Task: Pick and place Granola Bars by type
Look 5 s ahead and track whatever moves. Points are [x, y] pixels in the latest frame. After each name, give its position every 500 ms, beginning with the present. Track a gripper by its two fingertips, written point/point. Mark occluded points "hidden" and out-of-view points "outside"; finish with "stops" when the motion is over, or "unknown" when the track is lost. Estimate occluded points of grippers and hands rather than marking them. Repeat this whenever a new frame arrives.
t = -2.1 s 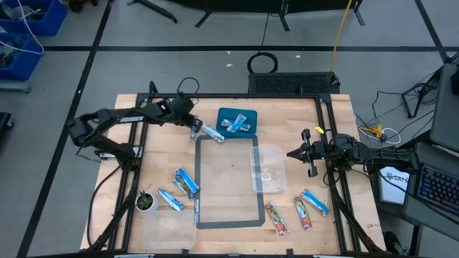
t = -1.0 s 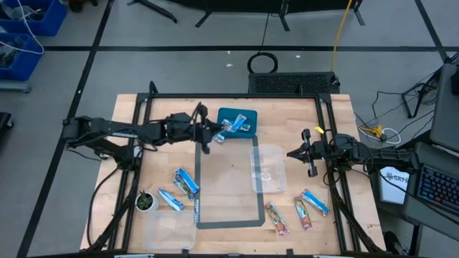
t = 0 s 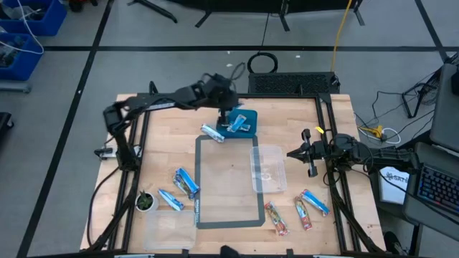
blue and silver granola bar: [232, 115] hidden hidden [240, 116] [242, 118] stops
robot's left gripper: [238, 103]/[238, 104] [240, 113]/[240, 114] [240, 114]/[240, 114] [241, 114]/[241, 115] [240, 109]/[241, 116] [215, 127]/[215, 136] [201, 127]/[201, 135] [202, 124]/[202, 132] [211, 125]/[211, 133] [214, 130]/[213, 138] [211, 133]/[211, 134]

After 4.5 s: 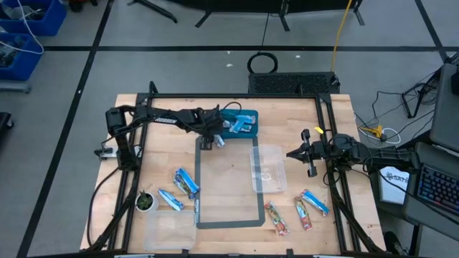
blue and silver granola bar: [215, 136] [215, 136] [215, 136] [215, 135] [215, 135] [213, 130] [211, 130] [197, 145] [183, 160] [177, 170] [185, 174]
robot's left gripper: [214, 130]/[213, 138] [211, 133]/[211, 134] [209, 132]/[209, 132] [214, 127]/[213, 134] [214, 129]/[213, 137] [205, 132]/[205, 133] [211, 126]/[211, 127] [212, 131]/[212, 132] [192, 163]/[191, 163] [183, 185]/[182, 185] [189, 178]/[189, 179]

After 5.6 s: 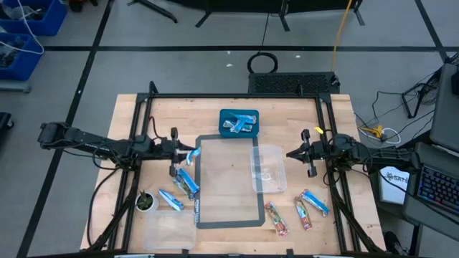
blue and silver granola bar: [193, 155] [192, 138] [200, 123] [217, 120] [233, 118] [233, 119] [234, 120] stops
robot's left gripper: [197, 149]/[197, 153] [196, 133]/[197, 135] [203, 119]/[203, 121] [226, 113]/[226, 115] [233, 112]/[234, 115] [232, 111]/[234, 117] [232, 111]/[234, 117] [231, 110]/[235, 119] [229, 108]/[234, 121] [219, 107]/[228, 117] [222, 117]/[229, 126]

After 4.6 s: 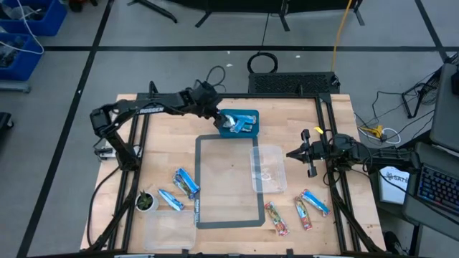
robot's left gripper: [220, 111]/[228, 119] [223, 115]/[230, 125] [229, 127]/[233, 137] [232, 135]/[236, 143] [236, 132]/[239, 138] [235, 118]/[238, 122] [233, 128]/[234, 134] [208, 130]/[210, 135] [187, 136]/[188, 143] [178, 135]/[179, 141] [180, 138]/[181, 144]

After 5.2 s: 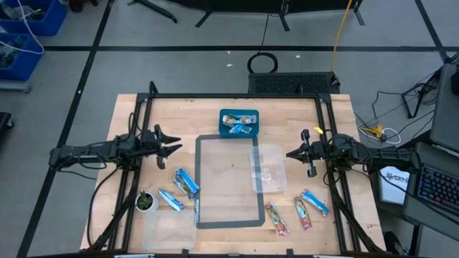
blue and red granola bar: [315, 203] [315, 203] [315, 203] [315, 203] [315, 203] [315, 203] [315, 203] [315, 203] [312, 199] [310, 195] [298, 184]
robot's right gripper: [287, 154]/[287, 154] [287, 154]/[287, 153] [294, 146]/[294, 146] [292, 150]/[291, 149] [283, 171]/[283, 171] [302, 200]/[302, 200] [313, 200]/[314, 200] [310, 202]/[315, 199] [314, 203]/[315, 202] [304, 191]/[304, 190] [296, 183]/[296, 182]

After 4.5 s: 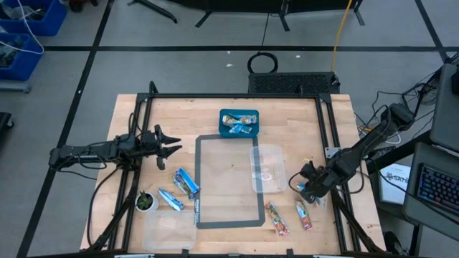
blue and red granola bar: [310, 195] [298, 184] [286, 173] [277, 168] [273, 170] [271, 171] [271, 172] [272, 173] [272, 174] [272, 176] [269, 173]
robot's right gripper: [304, 191]/[304, 190] [296, 183]/[296, 182] [286, 170]/[286, 170] [278, 164]/[278, 164] [272, 167]/[272, 166] [271, 168]/[271, 168] [271, 169]/[271, 169] [271, 170]/[271, 170] [271, 170]/[271, 168] [271, 174]/[271, 164] [270, 170]/[271, 158]

